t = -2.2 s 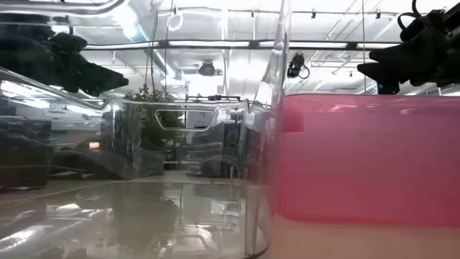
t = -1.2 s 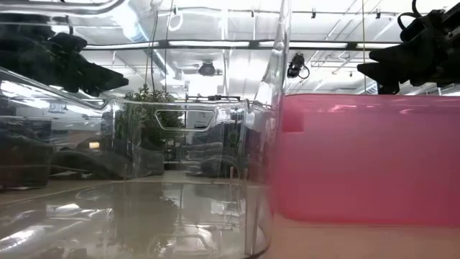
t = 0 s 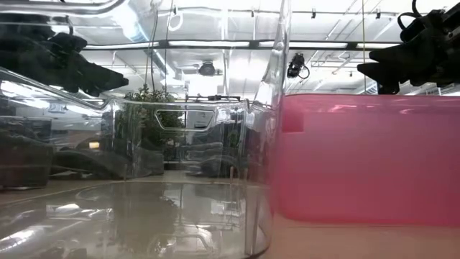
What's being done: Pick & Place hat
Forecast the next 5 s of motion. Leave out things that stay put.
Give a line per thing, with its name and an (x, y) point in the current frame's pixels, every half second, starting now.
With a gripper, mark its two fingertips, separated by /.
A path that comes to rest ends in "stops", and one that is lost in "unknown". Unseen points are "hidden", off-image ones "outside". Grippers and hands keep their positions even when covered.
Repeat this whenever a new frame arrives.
robot's right gripper: (371, 57)/(360, 68) (371, 57)/(360, 68) (371, 57)/(360, 68) (371, 57)/(360, 68) (371, 57)/(360, 68) (371, 57)/(360, 68) (371, 57)/(360, 68) (371, 57)/(360, 68) (372, 37)/(360, 47) outside outside

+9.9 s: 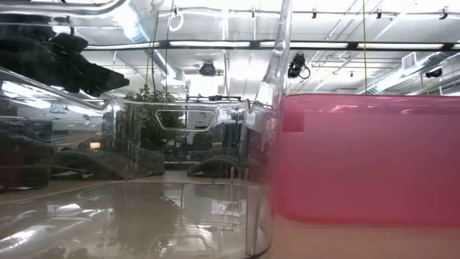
red cap: hidden hidden hidden hidden hidden hidden hidden (405, 56) (352, 68) (334, 104) (338, 137)
robot's right gripper: outside outside outside outside outside outside outside (381, 51)/(381, 51) (322, 81)/(322, 81) (336, 105)/(336, 105) (328, 100)/(324, 103)

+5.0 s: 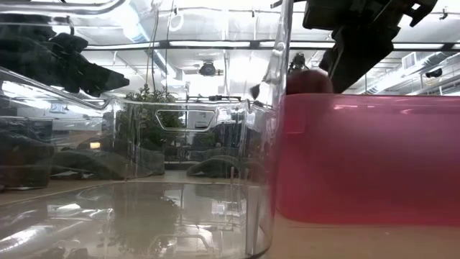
red cap: (338, 137) (352, 169) (352, 169) (352, 169) (355, 171) stops
maroon baseball cap: hidden hidden hidden hidden hidden hidden hidden hidden hidden (356, 90) (365, 81)
robot's right gripper: (328, 100)/(324, 103) (332, 103)/(323, 108) (327, 111)/(323, 110) (321, 125)/(318, 122) (332, 144)/(330, 141) (336, 155)/(334, 152) (340, 155)/(340, 155) (337, 137)/(337, 137) (341, 108)/(341, 108) (344, 73)/(344, 73) (336, 62)/(336, 62)

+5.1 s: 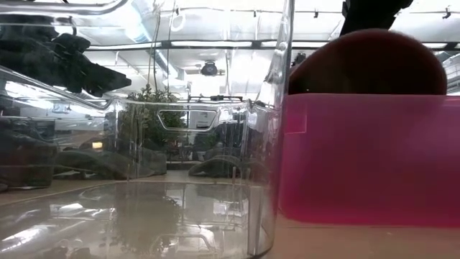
maroon baseball cap: (367, 79) (372, 123) (378, 152) (381, 160) stops
robot's right gripper: (335, 64)/(335, 64) (341, 92)/(341, 92) (339, 131)/(338, 131) (340, 133)/(340, 133) (341, 131)/(339, 134) (340, 93)/(337, 105) (320, 99)/(318, 107) (273, 96)/(276, 102) (241, 95)/(245, 98) (237, 101)/(241, 102) (232, 122)/(235, 122)

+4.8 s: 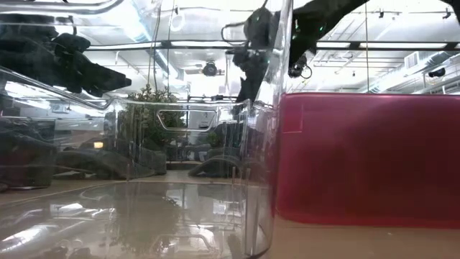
dark gray baseball cap: (230, 163) (230, 163) (229, 164) (229, 164) (225, 131) (208, 57) (191, 31) (167, 62) (143, 111) (140, 124) (140, 125)
robot's right gripper: (234, 110)/(237, 111) (234, 130)/(236, 131) (234, 155)/(236, 154) (235, 154)/(235, 154) (231, 109)/(231, 109) (221, 35)/(221, 35) outside (185, 17)/(185, 17) (199, 88)/(199, 88) (199, 80)/(198, 87) (181, 10)/(183, 45)

